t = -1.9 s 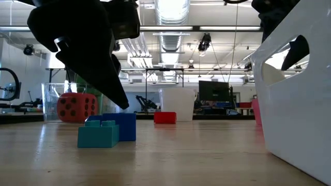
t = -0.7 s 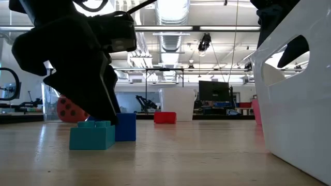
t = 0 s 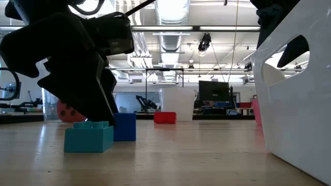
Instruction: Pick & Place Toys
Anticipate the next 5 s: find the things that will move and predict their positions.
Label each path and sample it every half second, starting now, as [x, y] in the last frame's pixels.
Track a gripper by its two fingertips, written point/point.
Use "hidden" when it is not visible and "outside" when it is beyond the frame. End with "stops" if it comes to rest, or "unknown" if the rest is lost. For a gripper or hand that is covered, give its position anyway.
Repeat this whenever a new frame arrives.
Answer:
blue toy block: [114, 127] [115, 127] [115, 125] [128, 72] [143, 1] hidden hidden hidden hidden hidden hidden
teal toy block: [88, 138] [88, 138] [88, 138] [83, 140] [78, 142] stops
robot's left gripper: [121, 129]/[113, 132] [115, 138]/[109, 141] [114, 138]/[111, 139] [120, 103]/[117, 93] outside outside outside outside outside outside outside
robot's right gripper: [262, 54]/[282, 70] [262, 53]/[281, 69] [261, 53]/[280, 69] [244, 11]/[251, 40] outside outside outside outside outside outside outside

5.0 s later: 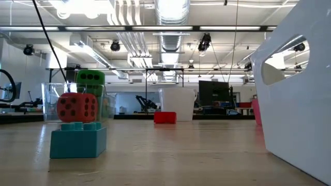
blue toy block: hidden hidden hidden hidden [265, 1] [301, 45] hidden hidden hidden hidden hidden
robot's right gripper: outside outside outside outside outside/[266, 4] [296, 48]/[305, 52] [301, 76]/[311, 77] [293, 93]/[304, 94] [293, 106]/[304, 107] [296, 113]/[308, 114] [295, 115]/[307, 116]

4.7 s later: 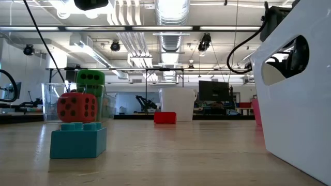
robot's left gripper: outside outside outside outside outside outside [117, 28]/outside [106, 93]/[84, 58] [95, 113]/[48, 105] [99, 128]/[50, 136] [105, 149]/[55, 181]
robot's right gripper: [296, 115]/[308, 116] [295, 115]/[307, 116] [294, 115]/[307, 117] [285, 114]/[311, 117] [282, 109]/[310, 113] [280, 82]/[305, 87] [267, 48]/[287, 60] [261, 25]/[278, 45] [262, 45]/[282, 63] [256, 43]/[275, 63] [254, 40]/[272, 61]

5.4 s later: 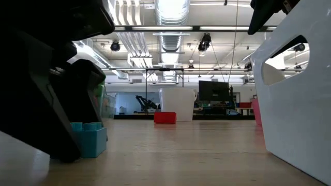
teal toy block: [78, 142] [79, 140] [126, 27] hidden hidden hidden hidden hidden hidden hidden hidden
robot's left gripper: [100, 153]/[70, 173] [92, 153]/[76, 162] [135, 45]/[134, 27] outside outside outside outside outside outside outside outside
robot's right gripper: [254, 39]/[272, 60] [254, 37]/[271, 59] outside/[236, 16] outside outside outside outside outside outside outside outside

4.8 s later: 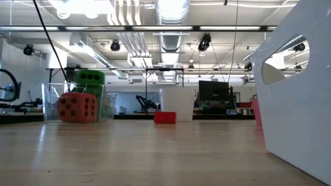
robot's right gripper: outside outside outside [270, 8]/[274, 13] [316, 63]/[323, 66] outside outside outside outside outside outside

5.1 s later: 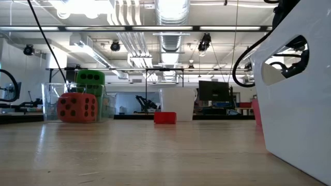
robot's left gripper: outside outside outside outside [139, 5]/outside [138, 59]/[155, 40] [152, 81]/[167, 72] [160, 98]/[168, 99] [155, 116]/[161, 121] [161, 117]/[164, 124] [167, 115]/[167, 123]
robot's right gripper: outside outside outside [330, 110]/outside [314, 71]/outside [276, 27]/[300, 37] [263, 7]/[287, 22] stops

